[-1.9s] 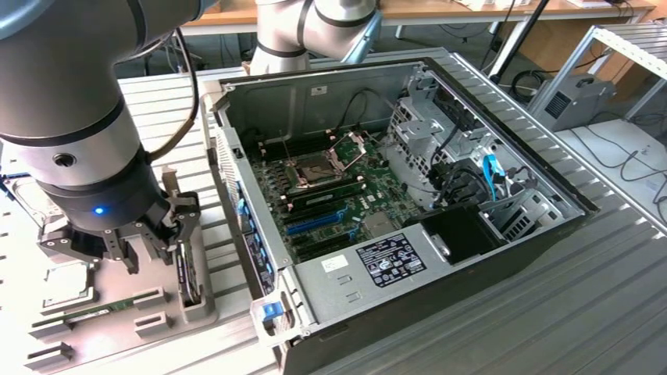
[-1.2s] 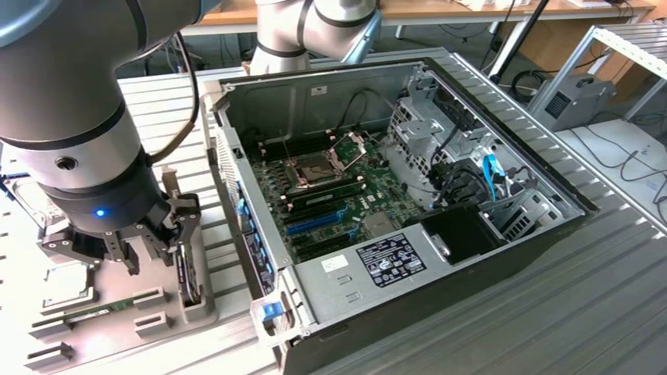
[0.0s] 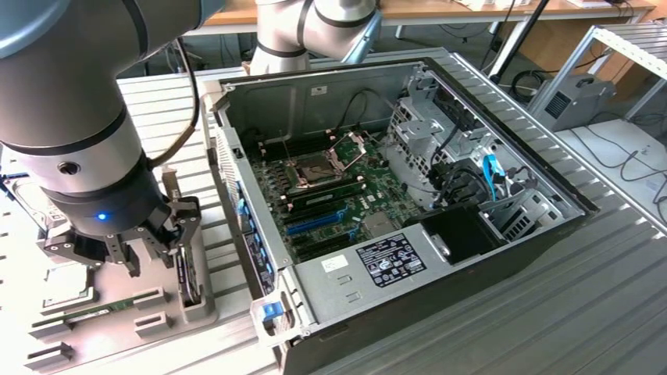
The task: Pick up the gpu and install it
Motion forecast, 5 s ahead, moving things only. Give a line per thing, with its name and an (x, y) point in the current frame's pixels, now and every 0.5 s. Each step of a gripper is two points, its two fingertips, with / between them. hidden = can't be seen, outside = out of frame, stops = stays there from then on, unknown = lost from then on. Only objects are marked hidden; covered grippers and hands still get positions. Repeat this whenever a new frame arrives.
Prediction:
gripper: (170, 262)/(141, 270) (170, 264)/(140, 271) (170, 265)/(141, 272) (178, 264)/(149, 272) (185, 262)/(157, 269) (192, 257)/(164, 264) (195, 250)/(168, 257) (196, 247)/(169, 254) (195, 242)/(169, 249) stops

